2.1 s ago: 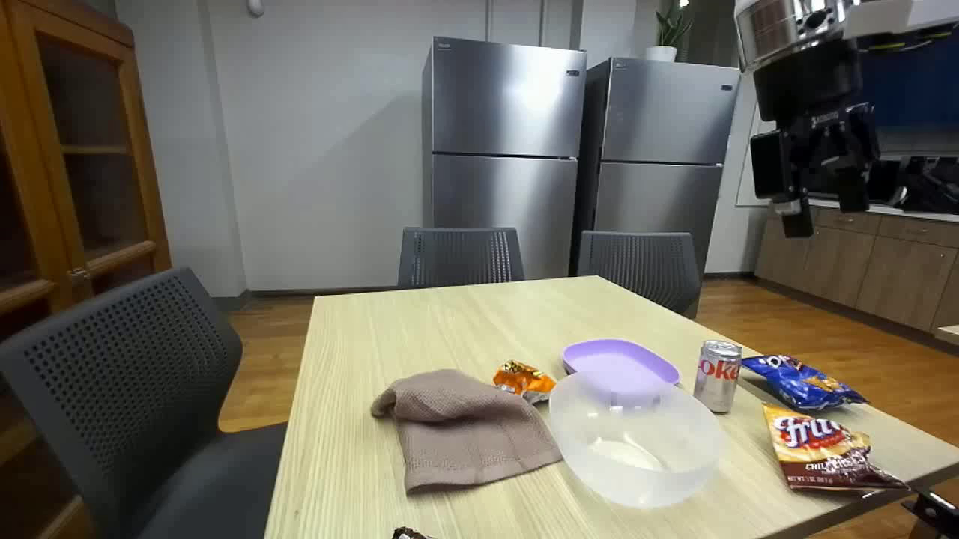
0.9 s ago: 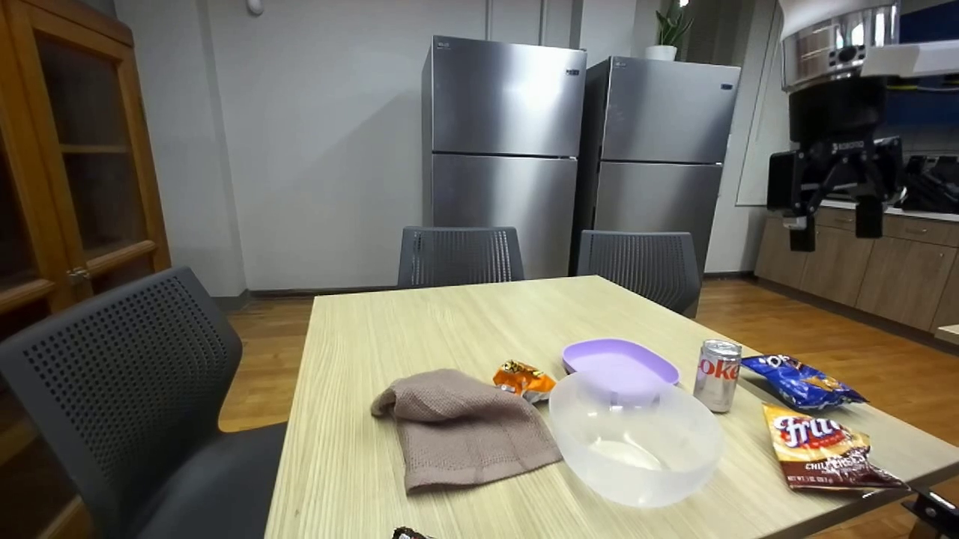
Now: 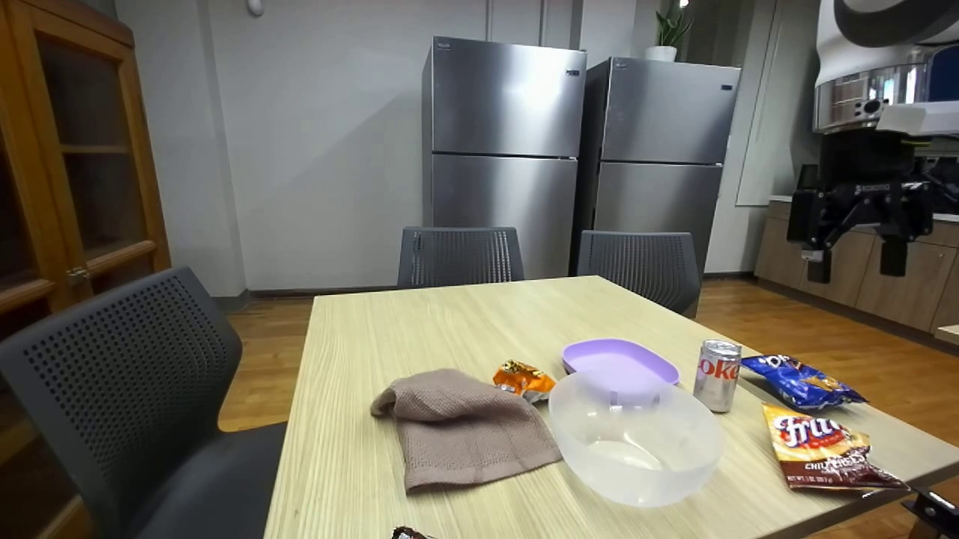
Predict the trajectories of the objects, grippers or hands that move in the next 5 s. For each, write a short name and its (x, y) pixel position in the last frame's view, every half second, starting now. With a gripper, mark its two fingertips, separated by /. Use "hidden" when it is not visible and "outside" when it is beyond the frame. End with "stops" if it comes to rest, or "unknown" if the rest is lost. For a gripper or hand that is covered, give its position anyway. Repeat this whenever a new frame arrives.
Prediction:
gripper: (887, 275)/(823, 283) (888, 278)/(824, 286) (899, 308)/(833, 315) (893, 333)/(827, 338) (898, 379)/(829, 385) (902, 397)/(831, 404) (902, 397)/(831, 403) (886, 393)/(817, 397) (882, 407)/(815, 410) (878, 428)/(812, 432) (864, 442)/(813, 446)

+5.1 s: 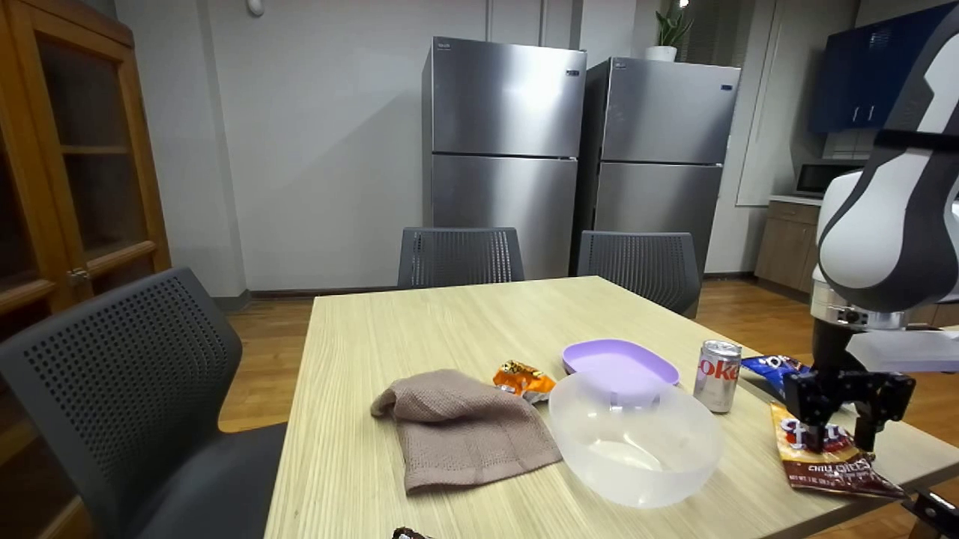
yellow and brown Fritos bag: (826, 455) (829, 450) (832, 445) (834, 437) (815, 384) (785, 340) (745, 311) (701, 324) (687, 359) (692, 396) (683, 406)
gripper: (861, 444)/(815, 447) (841, 449)/(833, 450) (841, 445)/(840, 445) (841, 419)/(840, 419) (822, 367)/(822, 367) (790, 315)/(790, 315) (754, 292)/(754, 292) (704, 299)/(704, 299) (692, 337)/(692, 337) (698, 372)/(698, 372) (687, 380)/(687, 380)

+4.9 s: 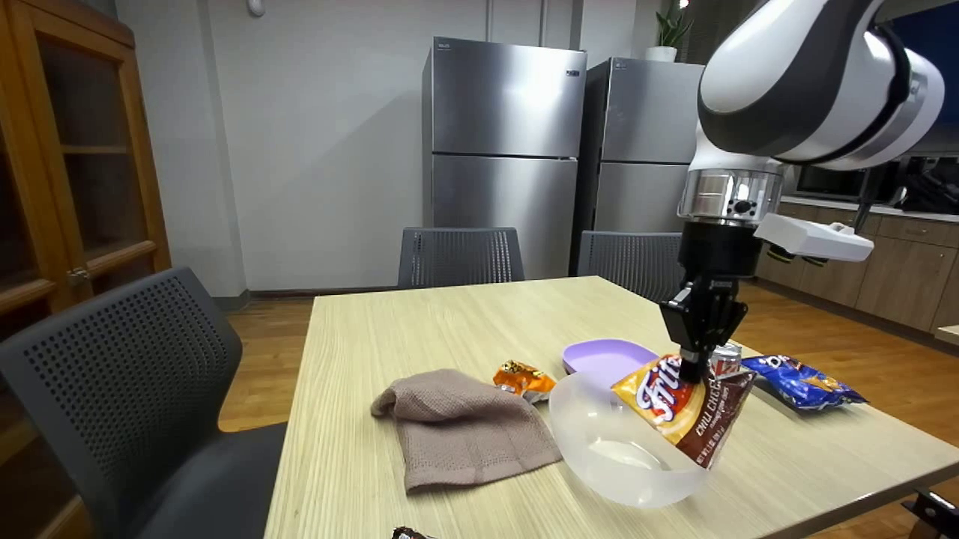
yellow and brown Fritos bag: (686, 406) (661, 407) (638, 428) stops
gripper: (690, 380)/(690, 380) (664, 381)/(664, 381) (654, 375)/(640, 378) (681, 350)/(644, 357) (730, 324)/(688, 330) (787, 316)/(738, 317) (840, 318)/(786, 318) (849, 323)/(794, 323) (841, 328)/(785, 324) (819, 337)/(765, 334) (799, 347)/(750, 346)

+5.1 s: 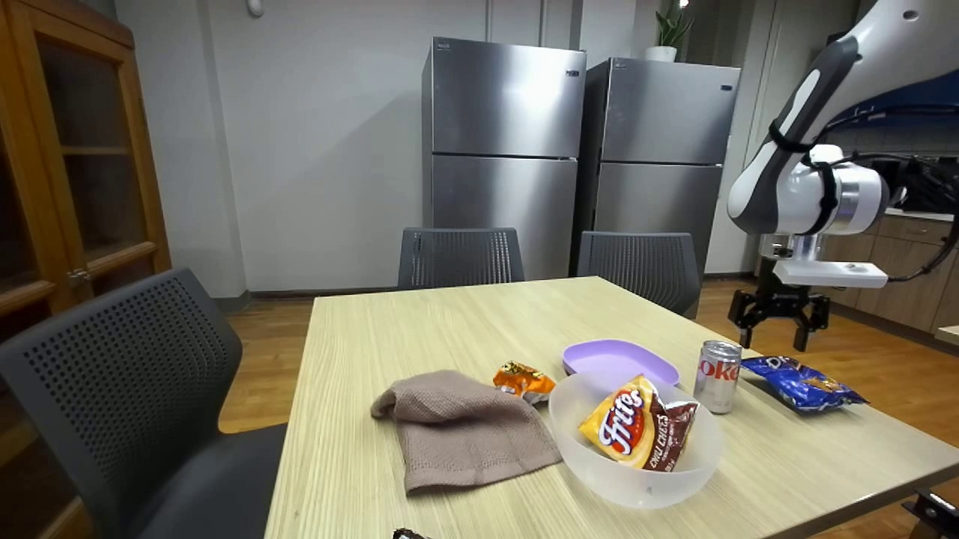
blue Doritos bag: (802, 383) (802, 383) (802, 383) (802, 384) (804, 387) (803, 385) (807, 380) (814, 354) (797, 322) (767, 293) (720, 292)
gripper: (797, 348)/(748, 347) (798, 353)/(754, 356) (809, 358)/(771, 365) (804, 365)/(766, 372) (799, 371)/(772, 376) (790, 376)/(785, 377) (790, 372)/(789, 373) (801, 342)/(801, 342) (798, 307)/(797, 307) (754, 279)/(753, 279) (709, 275)/(708, 275)

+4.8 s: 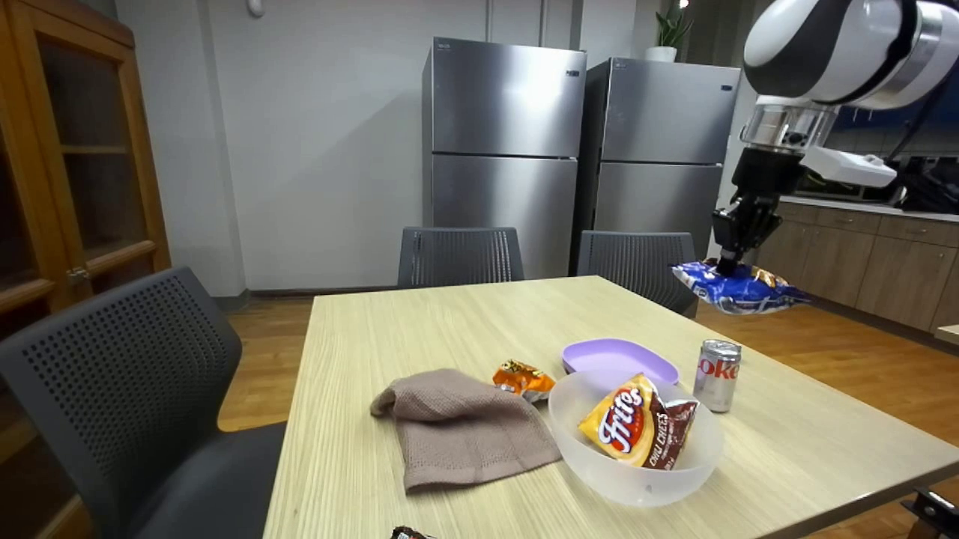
blue Doritos bag: (739, 289) (693, 298) (664, 322) (662, 345) (659, 370) (653, 395) (647, 406) (636, 421) stops
gripper: (726, 274)/(725, 274) (681, 282)/(680, 282) (651, 305)/(650, 305) (645, 328)/(644, 328) (643, 348)/(643, 348) (637, 377)/(637, 377) (630, 383)/(629, 383) (633, 378)/(612, 377) (662, 341)/(612, 333) (708, 315)/(652, 301) (726, 311)/(669, 296)

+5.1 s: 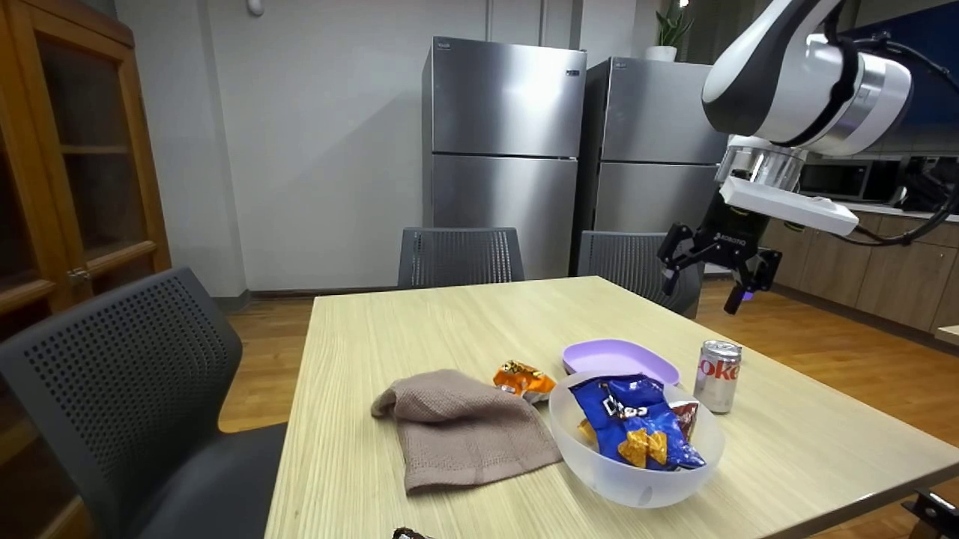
gripper: (726, 311)/(669, 296) (727, 313)/(670, 297) (729, 310)/(675, 295) (732, 315)/(682, 301) (729, 335)/(680, 322) (723, 355)/(675, 343) (723, 359)/(674, 348) (731, 352)/(682, 343) (735, 348)/(686, 339) (739, 360)/(689, 351) (732, 365)/(696, 359)

